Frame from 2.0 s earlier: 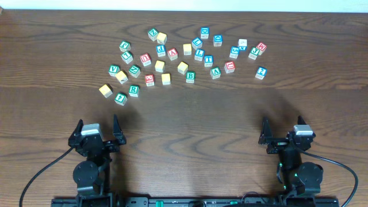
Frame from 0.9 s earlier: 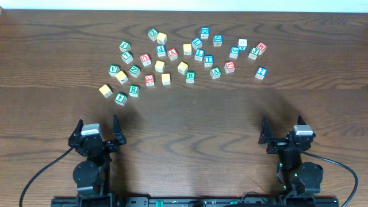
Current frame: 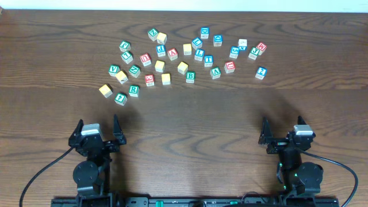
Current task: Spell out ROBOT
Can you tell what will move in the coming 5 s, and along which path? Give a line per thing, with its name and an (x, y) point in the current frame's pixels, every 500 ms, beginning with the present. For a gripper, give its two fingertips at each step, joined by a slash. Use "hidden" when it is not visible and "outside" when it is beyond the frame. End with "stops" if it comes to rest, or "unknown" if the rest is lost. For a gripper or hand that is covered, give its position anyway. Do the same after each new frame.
robot's left gripper: (83, 121)/(114, 116) (84, 120)/(115, 116) (85, 100)/(116, 97) (92, 88)/(123, 87) (98, 92)/(126, 89) (94, 83)/(123, 80) (92, 71)/(121, 66) (108, 72)/(135, 67) (114, 78)/(138, 73) (122, 87)/(140, 84) (125, 87)/(139, 87)
robot's right gripper: (266, 117)/(297, 116) (266, 117)/(297, 116) (266, 117)/(297, 116) (266, 117)/(297, 116) (262, 118)/(293, 115) (260, 109)/(292, 103) (253, 80)/(282, 77) (241, 61)/(263, 60) (227, 71)/(250, 68) (230, 74)/(253, 72) (230, 76)/(254, 74)

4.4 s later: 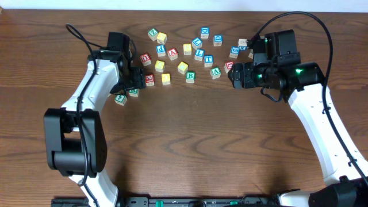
green R block: (134, 91) (134, 91) (134, 91) (134, 91) (139, 94) (145, 99) (167, 104) (171, 105) (171, 109) stops
robot's left gripper: (122, 87)/(140, 84) (124, 86)/(139, 85) (128, 89)/(137, 88) (129, 88)/(137, 87) (129, 90)/(137, 89) (135, 94)/(142, 93) (163, 102)/(170, 102) (166, 103)/(174, 103) (166, 107)/(176, 107) (165, 107)/(176, 106) (143, 81)/(161, 80)
robot's right gripper: (230, 74)/(253, 72) (230, 75)/(253, 73) (230, 76)/(254, 74) (231, 78)/(256, 76) (232, 78)/(257, 76) (232, 78)/(258, 77) (232, 79)/(258, 77) (231, 79)/(258, 77) (232, 79)/(259, 77) (232, 79)/(259, 77) (230, 75)/(256, 74)

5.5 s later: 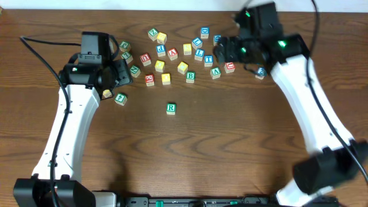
yellow O block: (166, 79) (166, 79) (166, 79) (166, 79) (166, 79) hidden hidden hidden hidden (184, 101) (181, 105)
robot's left gripper: (110, 77)/(127, 72) (103, 79)/(121, 74) (100, 79)/(118, 74) (103, 76)/(120, 71) (82, 80)/(98, 72) (82, 82)/(99, 74) stops
robot's right gripper: (213, 49)/(236, 49) (181, 50)/(202, 50) (190, 56)/(210, 56) (184, 48)/(201, 48) (155, 71)/(171, 69) (160, 72)/(173, 71) (162, 76)/(170, 75) (165, 77)/(171, 76) (179, 86)/(184, 85) (179, 99)/(184, 99) (177, 101)/(186, 102)

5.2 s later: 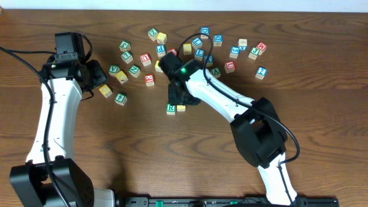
green B block: hidden hidden hidden (190, 77) (192, 78) (197, 91) (192, 101) stops
robot's right gripper: (176, 100)/(188, 100) (159, 59)/(175, 59) (183, 61)/(198, 62) (185, 70)/(198, 71) (189, 75)/(195, 75) (195, 89)/(200, 89) (188, 101)/(194, 101) (184, 99)/(199, 97) (157, 55)/(174, 54) (151, 63)/(165, 63) (153, 65)/(165, 65)

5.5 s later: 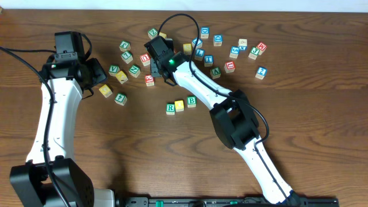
yellow O block: hidden hidden hidden (205, 92) (204, 100) (205, 104) stops
robot's right gripper: (158, 66)/(165, 66) (165, 64)/(171, 63) (200, 72)/(206, 72) (203, 93)/(208, 93) (200, 98)/(205, 98) (199, 104)/(210, 103) (205, 81)/(217, 82) (214, 48)/(227, 50) (202, 52)/(215, 53) (203, 57)/(212, 57) (206, 56)/(211, 57)

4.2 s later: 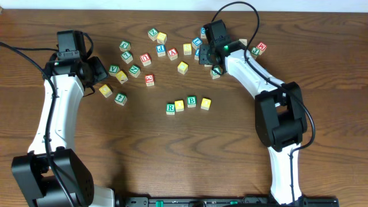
blue T block: (208, 61) hidden hidden (225, 82) (223, 96) (219, 101) stops
robot's left gripper: (84, 80)/(100, 72) (84, 80)/(100, 71) (84, 80)/(100, 71) (83, 79)/(100, 71) (84, 79)/(100, 71) (94, 81)/(110, 74) (103, 83)/(119, 78) (117, 97)/(118, 97) (137, 104)/(138, 103) (149, 109)/(150, 109) (151, 106)/(152, 106)
robot's right gripper: (202, 54)/(214, 55) (205, 57)/(212, 57) (208, 58)/(213, 58) (220, 68)/(226, 68) (221, 93)/(226, 94) (216, 98)/(223, 99) (213, 99)/(224, 100) (224, 93)/(232, 94) (231, 99)/(231, 99) (230, 99)/(230, 99) (228, 100)/(228, 100)

